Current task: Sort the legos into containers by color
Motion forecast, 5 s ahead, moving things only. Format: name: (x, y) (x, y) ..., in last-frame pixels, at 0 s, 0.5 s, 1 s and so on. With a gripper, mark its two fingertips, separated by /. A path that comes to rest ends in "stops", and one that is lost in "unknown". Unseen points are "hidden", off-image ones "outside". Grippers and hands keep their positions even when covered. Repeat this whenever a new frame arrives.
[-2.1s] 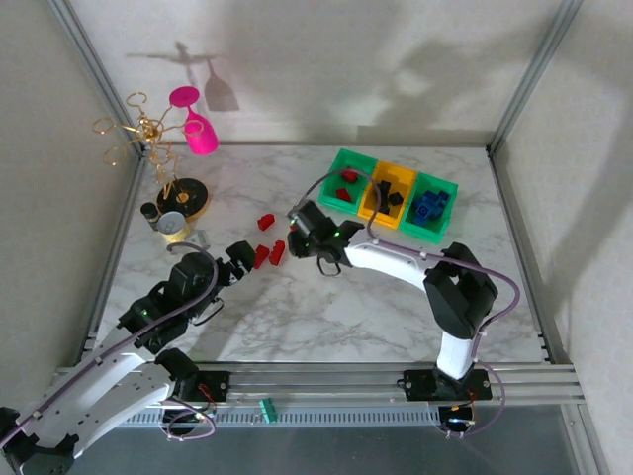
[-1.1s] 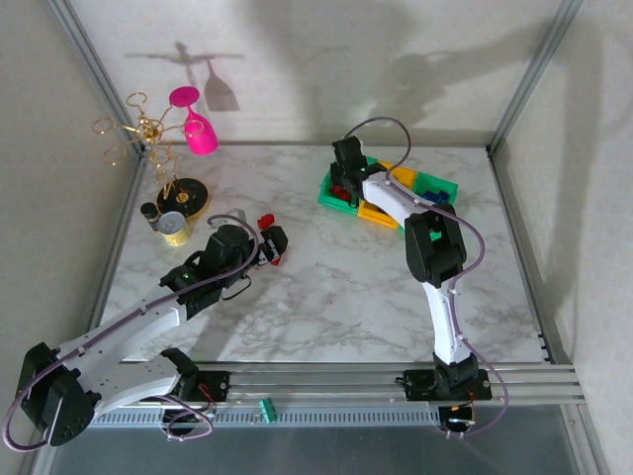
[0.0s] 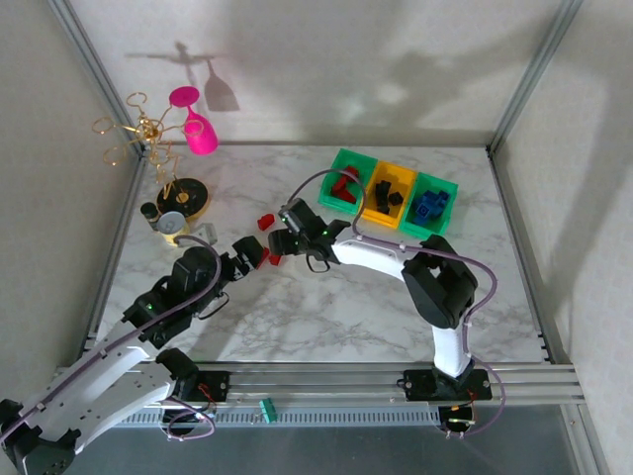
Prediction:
long red lego brick: (277, 252) (277, 252) hidden hidden hidden hidden hidden hidden hidden (353, 184) (353, 184)
robot's left gripper: (227, 256)/(255, 240) (220, 260)/(247, 244) (219, 261)/(246, 244) (220, 261)/(248, 245) (228, 260)/(257, 245) (241, 248)/(270, 233) (245, 243)/(274, 228) (239, 239)/(267, 224) (224, 254)/(252, 238) (215, 259)/(243, 242) (212, 259)/(240, 242)
robot's right gripper: (276, 243)/(299, 239) (266, 255)/(289, 251) (279, 255)/(294, 252) (288, 253)/(296, 252) (305, 224)/(312, 223) (335, 181)/(342, 181) (343, 175)/(357, 176) (324, 186)/(340, 185) (282, 227)/(303, 223) (262, 227)/(286, 226) (259, 220)/(283, 223)

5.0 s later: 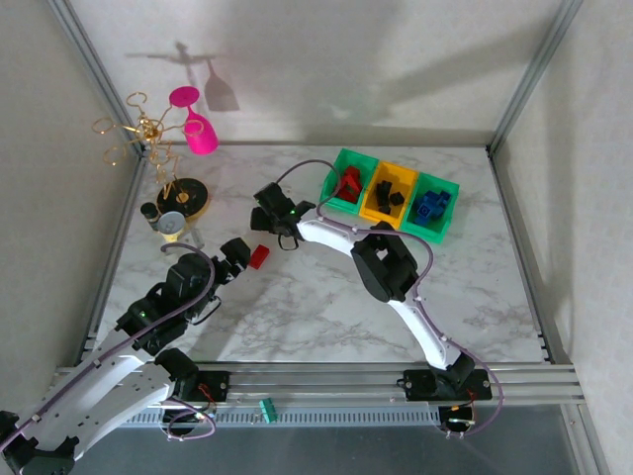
small red lego brick: hidden (279, 229) (292, 233) (293, 234) (293, 234) hidden hidden (341, 190) hidden (342, 190) (342, 190)
robot's left gripper: (212, 259)/(240, 242) (212, 260)/(241, 242) (213, 259)/(242, 241) (213, 259)/(242, 241) (214, 259)/(243, 241) (221, 256)/(250, 239) (239, 248)/(268, 232) (247, 243)/(275, 228) (237, 242)/(264, 227) (215, 256)/(242, 239) (206, 261)/(233, 242)
robot's right gripper: (259, 220)/(283, 223) (271, 219)/(291, 222) (287, 225)/(310, 226) (286, 229)/(307, 229) (289, 228)/(304, 227) (310, 205)/(326, 205) (339, 175)/(355, 176) (337, 174)/(359, 175) (319, 186)/(344, 185) (272, 250)/(298, 240) (253, 266)/(276, 247)

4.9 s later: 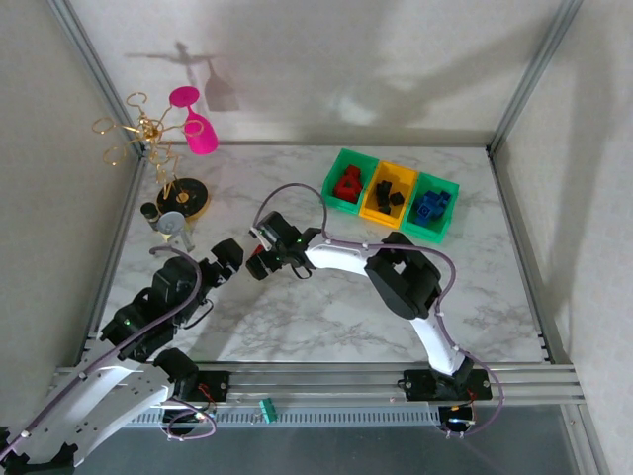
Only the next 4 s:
wide red lego brick: (259, 256) hidden hidden hidden hidden (345, 186) stops
robot's left gripper: (206, 260)/(234, 242) (204, 262)/(231, 243) (204, 262)/(232, 243) (210, 261)/(238, 243) (229, 254)/(257, 237) (239, 246)/(267, 230) (231, 237)/(261, 221) (164, 242)/(197, 221) (167, 243)/(201, 230)
robot's right gripper: (255, 266)/(279, 249) (250, 262)/(268, 244) (253, 261)/(268, 247) (264, 236)/(280, 225) (325, 180)/(345, 177) (338, 168)/(361, 167) (357, 155)/(392, 157) (449, 224)/(481, 239) (429, 226)/(462, 233)

